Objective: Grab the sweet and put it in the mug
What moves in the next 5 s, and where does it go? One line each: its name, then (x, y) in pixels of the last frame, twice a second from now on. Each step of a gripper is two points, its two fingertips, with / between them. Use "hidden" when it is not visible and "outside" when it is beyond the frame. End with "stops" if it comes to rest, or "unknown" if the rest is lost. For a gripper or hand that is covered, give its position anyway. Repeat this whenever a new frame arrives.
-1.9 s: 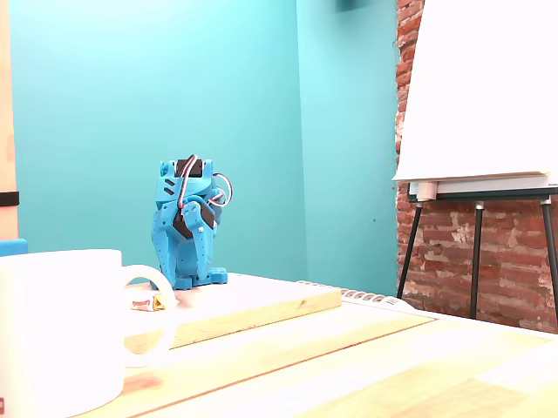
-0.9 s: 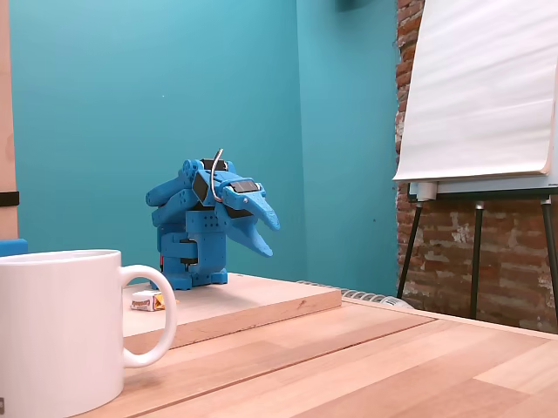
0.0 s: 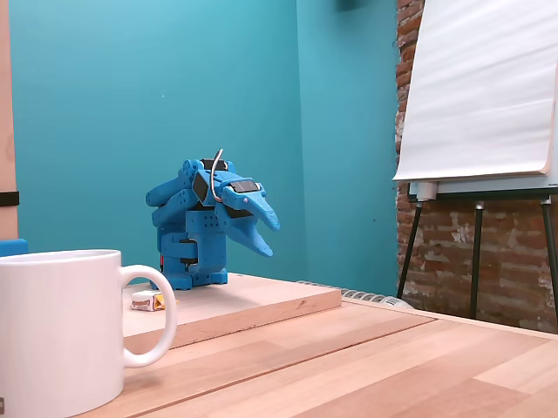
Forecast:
blue robot gripper: (277, 229)/(270, 255) (277, 229)/(270, 255) (277, 229)/(270, 255) (277, 229)/(270, 255) (277, 229)/(270, 255) (277, 229)/(270, 255) (277, 229)/(270, 255) (277, 229)/(270, 255) (277, 229)/(270, 255) (275, 202)/(269, 230) (266, 197)/(259, 223)

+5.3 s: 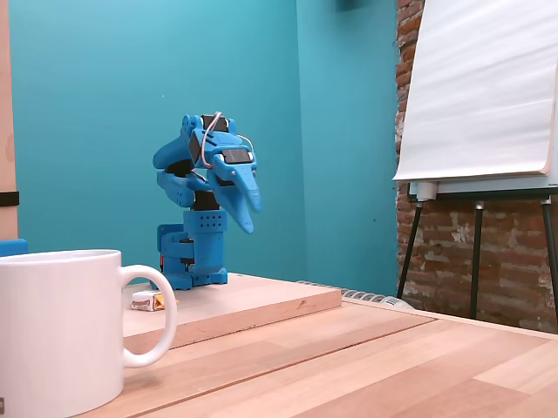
blue robot gripper: (258, 211)/(250, 232) (236, 232)/(233, 247) (214, 252)/(217, 262) (197, 269)/(203, 274) (197, 269)/(203, 274) (197, 269)/(203, 274) (196, 265)/(204, 272) (189, 261)/(200, 268) (179, 259)/(195, 262) (177, 246)/(200, 250) (169, 245)/(196, 248)

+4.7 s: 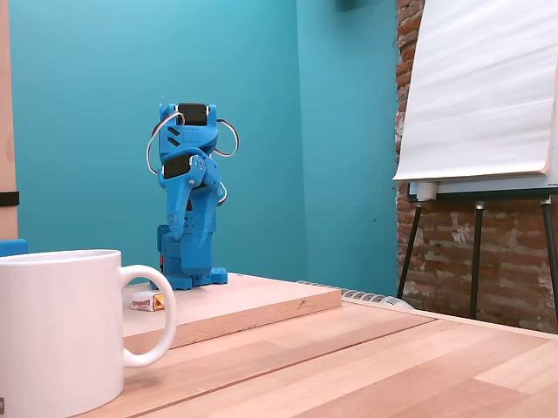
blue robot gripper: (176, 241)/(201, 245) (164, 247)/(192, 250) (153, 252)/(183, 255) (141, 258)/(174, 260) (138, 266)/(171, 270) (133, 268)/(168, 273) stops

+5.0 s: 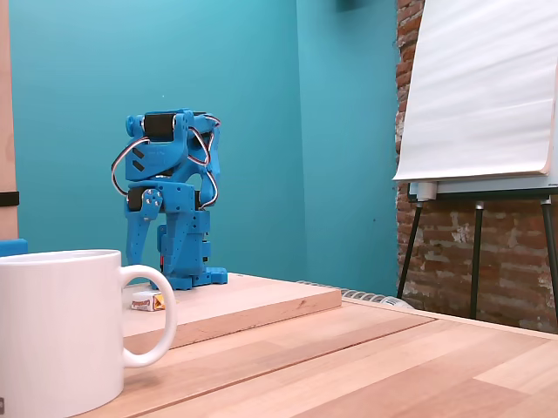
blue robot gripper: (134, 270)/(169, 274) (133, 275)/(168, 278) (132, 279)/(166, 282) (130, 283)/(164, 286) (125, 284)/(160, 289) (122, 286)/(157, 292) (125, 290)/(159, 293) (128, 294)/(161, 295) (124, 294)/(160, 295) (124, 296)/(160, 296) (126, 300)/(162, 298)

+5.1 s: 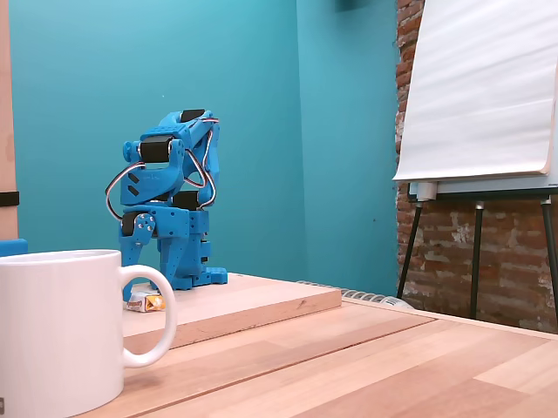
white and yellow wrapped sweet: (146, 302) (146, 302) (154, 300) (143, 266) (83, 200) (24, 163) (39, 164) (46, 175) (62, 167) (75, 161) (78, 161)
blue robot gripper: (126, 300)/(162, 299) (131, 301)/(162, 299) (142, 300)/(162, 299) (126, 264)/(149, 263) (68, 196)/(93, 202) (9, 155)/(37, 167) (22, 157)/(52, 170) (28, 169)/(58, 182) (43, 159)/(74, 175) (56, 152)/(87, 170) (59, 152)/(90, 171)

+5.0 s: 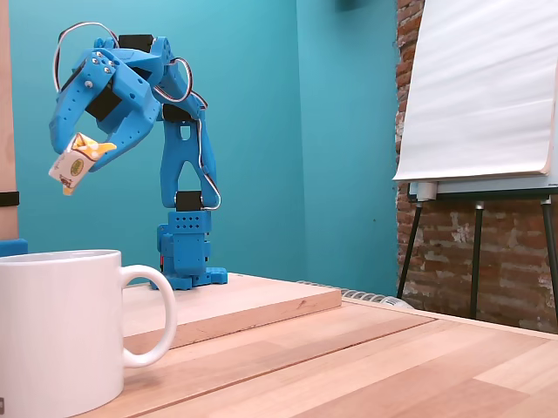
white and yellow wrapped sweet: (78, 161) (80, 171) (82, 182) (84, 191) (86, 198) hidden hidden hidden hidden hidden hidden
blue robot gripper: (59, 152)/(90, 171) (62, 163)/(92, 180) (64, 174)/(94, 190) (67, 184)/(95, 199) (68, 191)/(98, 206) (54, 193)/(96, 212) (30, 190)/(92, 218) (6, 188)/(88, 225) (0, 156)/(69, 206) (0, 172)/(53, 222) (0, 194)/(44, 232)

